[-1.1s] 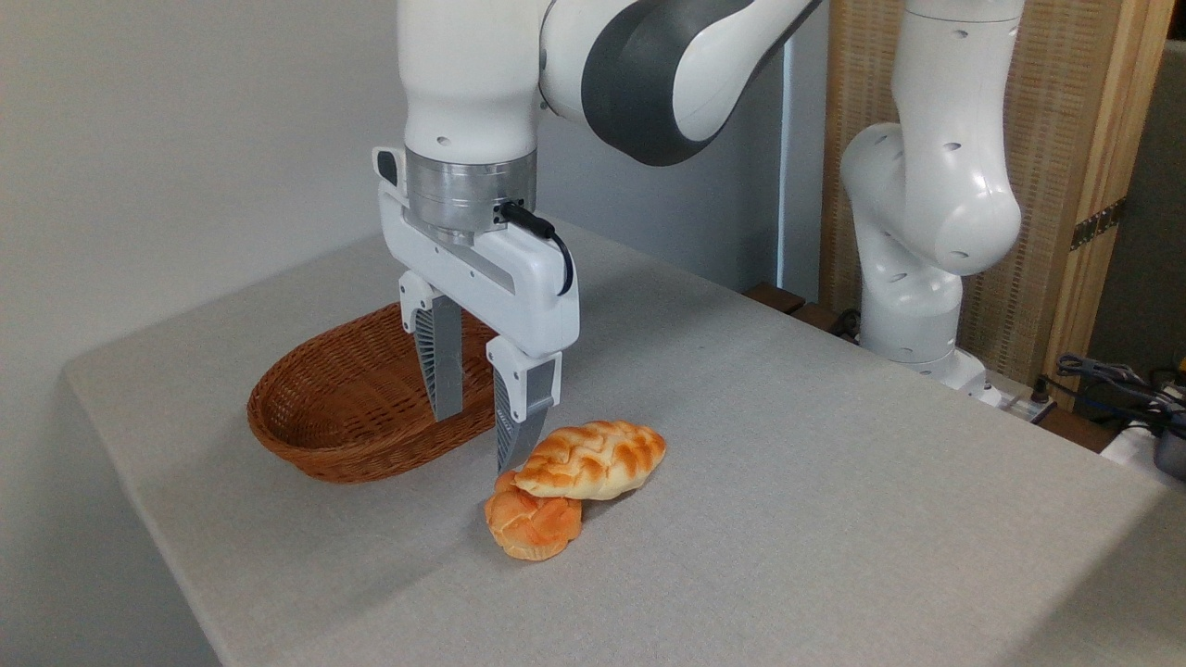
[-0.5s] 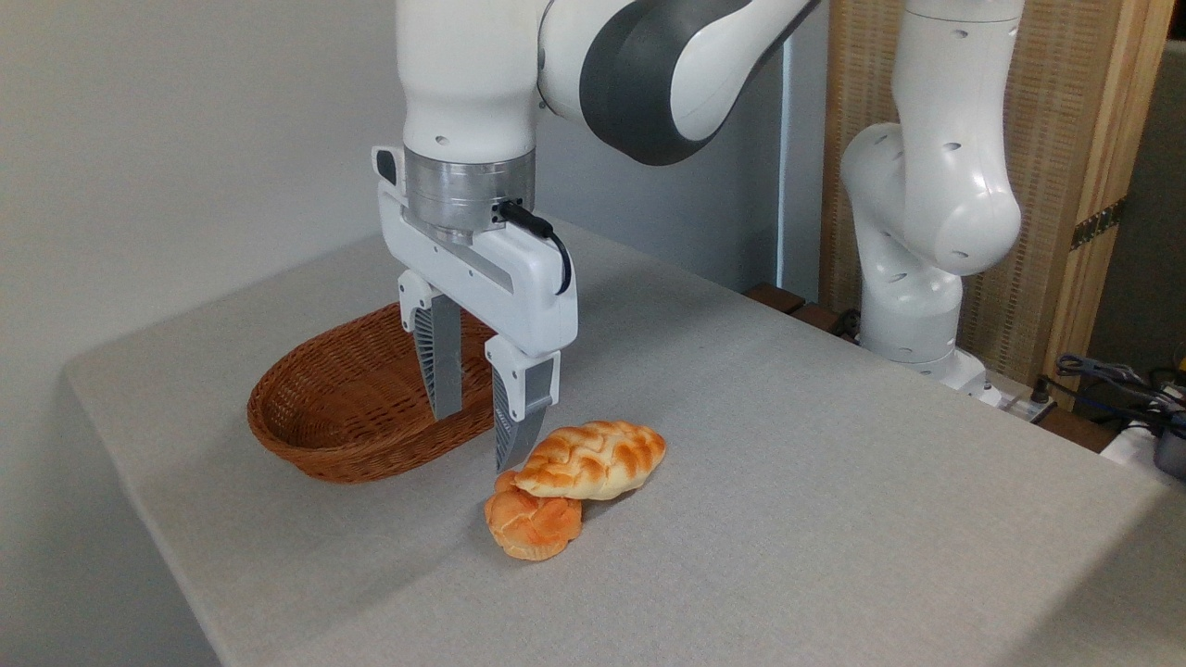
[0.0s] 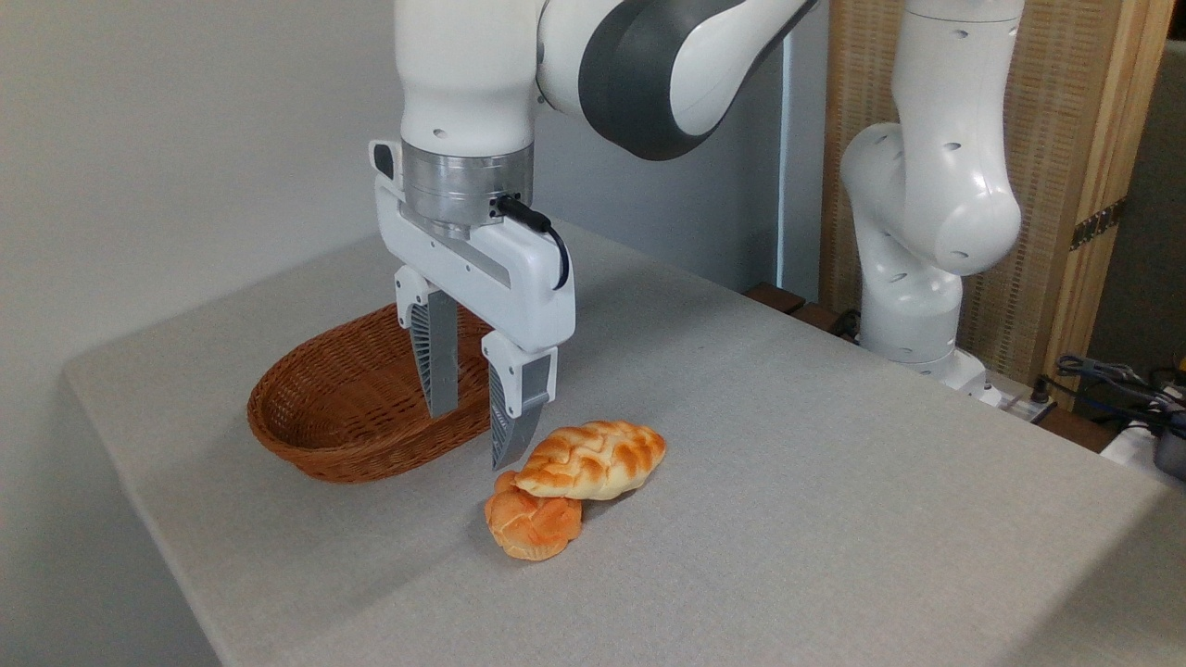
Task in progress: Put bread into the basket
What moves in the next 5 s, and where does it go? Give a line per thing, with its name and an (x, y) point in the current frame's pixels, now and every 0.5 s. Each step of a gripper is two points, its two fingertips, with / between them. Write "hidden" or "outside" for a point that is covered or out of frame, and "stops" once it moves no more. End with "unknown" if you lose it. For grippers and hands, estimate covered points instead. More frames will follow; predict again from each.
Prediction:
oblong braided bread: (591, 459) (591, 459) (591, 460) (593, 462) (596, 462) (595, 462) (595, 463) (586, 453) (539, 400) (486, 353) (458, 341)
robot gripper: (498, 469)/(439, 415) (539, 459)/(478, 411) (581, 466)/(521, 419) (613, 492)/(557, 447) (616, 504)/(560, 458) (604, 507)/(550, 461) (600, 504)/(551, 462) (581, 485)/(546, 454) (536, 428)/(503, 396) (488, 382)/(452, 349) (465, 374)/(417, 333)

